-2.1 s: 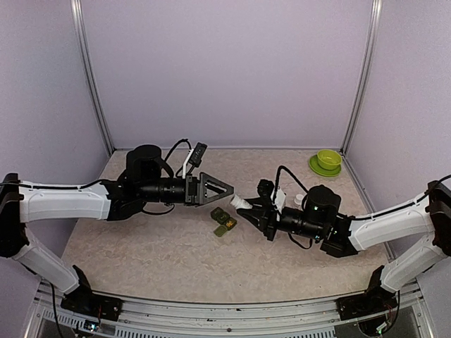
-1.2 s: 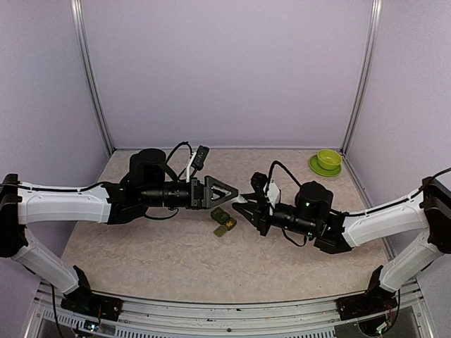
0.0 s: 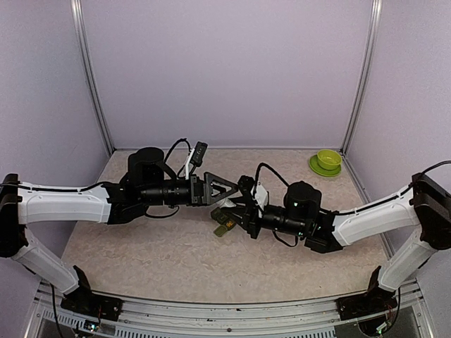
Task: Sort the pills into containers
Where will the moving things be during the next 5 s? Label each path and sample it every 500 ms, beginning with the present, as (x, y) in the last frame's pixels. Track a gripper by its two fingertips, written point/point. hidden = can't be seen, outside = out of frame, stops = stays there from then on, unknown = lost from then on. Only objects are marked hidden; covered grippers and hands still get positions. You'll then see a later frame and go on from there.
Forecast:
small white pill bottle: (228, 204) (231, 201) (234, 198) (232, 197) (224, 203) (218, 204) (228, 196) (227, 195) (221, 199) (218, 203) (219, 205)
robot's left gripper: (226, 191)/(237, 188) (226, 189)/(237, 185) (225, 189)/(235, 186) (223, 190)/(234, 186) (222, 190)/(233, 186) (219, 187)/(229, 182) (217, 186)/(227, 181) (218, 187)/(228, 183) (216, 190)/(226, 185) (215, 191)/(224, 186) (209, 197)/(219, 192)
robot's right gripper: (222, 209)/(225, 204) (224, 209)/(228, 204) (230, 203)/(234, 198) (227, 203)/(230, 198) (215, 210)/(219, 205) (215, 211)/(218, 206) (226, 202)/(230, 197) (224, 200)/(228, 195) (217, 205)/(220, 200) (209, 209)/(212, 204) (218, 208)/(221, 202)

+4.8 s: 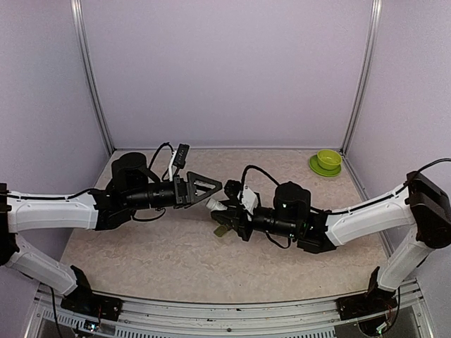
small white pill bottle: (216, 206) (222, 205) (226, 205) (225, 205) (223, 206) (221, 208) (219, 213) (221, 211) (226, 206) stops
robot's left gripper: (211, 191)/(221, 185) (210, 198)/(219, 194) (215, 203)/(221, 199) (218, 203)/(220, 201) (215, 201)/(216, 201) (212, 202)/(213, 203) (210, 195)/(213, 203) (207, 201)/(214, 197) (215, 209)/(220, 204) (216, 207)/(221, 202) (217, 205)/(219, 203)
robot's right gripper: (214, 212)/(216, 207) (221, 207)/(224, 201) (222, 210)/(225, 204) (222, 211)/(225, 204) (217, 211)/(220, 206) (215, 213)/(216, 210) (216, 219)/(216, 217) (221, 214)/(223, 208) stops

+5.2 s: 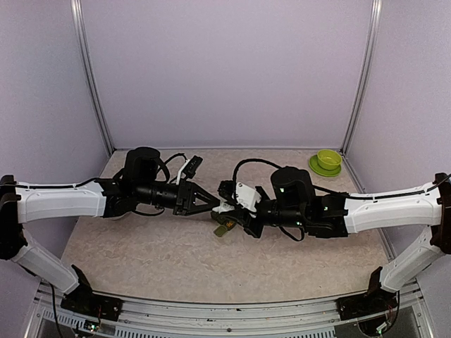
small white pill bottle: (223, 207) (220, 210) (216, 212) (215, 212) (217, 209) (218, 208) (217, 205) (217, 212) (217, 221) (218, 226) (218, 225)
robot's left gripper: (217, 206)/(219, 204) (214, 208)/(215, 206) (215, 205)/(217, 203) (214, 203)/(216, 201) (213, 206)/(214, 205) (212, 204)/(213, 203) (211, 200)/(212, 200) (214, 210)/(214, 214) (214, 220)/(214, 225) stops
robot's right gripper: (221, 215)/(224, 208) (217, 219)/(220, 213) (213, 221)/(214, 216) (213, 218)/(215, 213) (215, 215)/(217, 209) (216, 223)/(224, 203) (225, 228)/(233, 201) (225, 233)/(219, 219) (225, 235)/(217, 226) (216, 238)/(213, 228) (216, 239)/(215, 234)

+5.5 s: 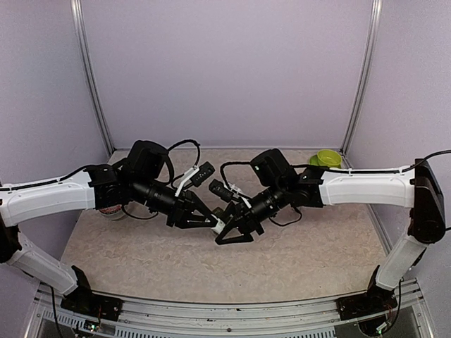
small white pill bottle: (218, 225) (219, 225) (219, 224) (215, 219) (212, 213) (205, 206) (192, 199) (182, 192) (178, 186) stops
robot's left gripper: (214, 219)/(215, 223) (215, 219)/(216, 222) (215, 219)/(216, 222) (215, 219)/(217, 222) (209, 213)/(211, 218) (198, 202)/(203, 204) (185, 197)/(190, 199) (178, 187)/(184, 188) (173, 184)/(179, 185) (168, 182)/(185, 184) (172, 170)/(196, 172)
robot's right gripper: (218, 241)/(216, 229) (220, 237)/(220, 221) (215, 237)/(215, 233) (217, 243)/(216, 225) (237, 235)/(242, 208) (248, 217)/(263, 196) (251, 222)/(267, 202) (254, 218)/(272, 200) (254, 219)/(272, 202) (253, 223)/(271, 205) (244, 226)/(263, 207)

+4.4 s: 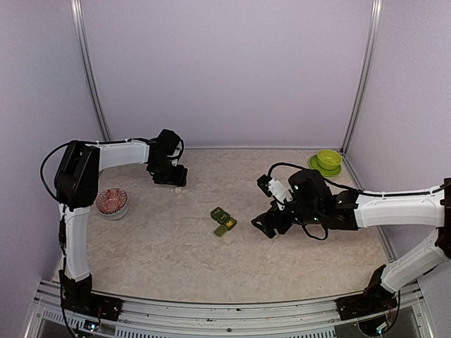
robot's left gripper: (168, 182)/(185, 184) (170, 170)/(194, 172) (193, 192)/(215, 194) (201, 205)/(217, 206) (208, 209)/(220, 210) (212, 212)/(222, 213) stops
robot's right gripper: (253, 222)/(272, 205) (245, 226)/(265, 207) (222, 236)/(240, 214) (219, 238)/(237, 216) (224, 243)/(242, 221) (228, 233)/(247, 212) (227, 234)/(246, 213) (221, 234)/(240, 213) (216, 238)/(233, 215) (220, 236)/(237, 213) (220, 234)/(237, 210)

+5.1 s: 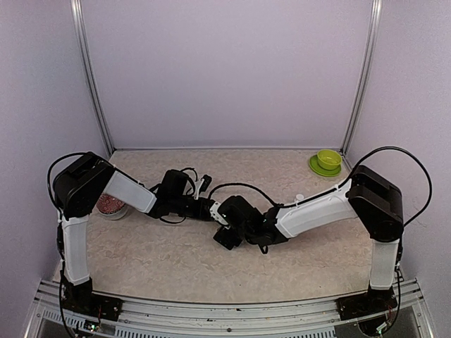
robot's left gripper: (216, 212)/(221, 213) (216, 212)/(221, 213) (216, 212)/(221, 213) (216, 212)/(221, 213) (216, 212)/(221, 213) (216, 212)/(221, 213) (216, 212)/(221, 213) (216, 212)/(221, 213) (216, 213)/(222, 213) (212, 208)/(228, 211) (202, 208)/(219, 209)
robot's right gripper: (220, 233)/(237, 210) (222, 226)/(240, 203) (225, 219)/(246, 199) (229, 218)/(249, 204) (233, 216)/(247, 210) (234, 221)/(241, 219) (234, 220)/(239, 220) (234, 219)/(237, 220) (231, 218)/(237, 219) (232, 219)/(240, 220) (225, 229)/(232, 228)

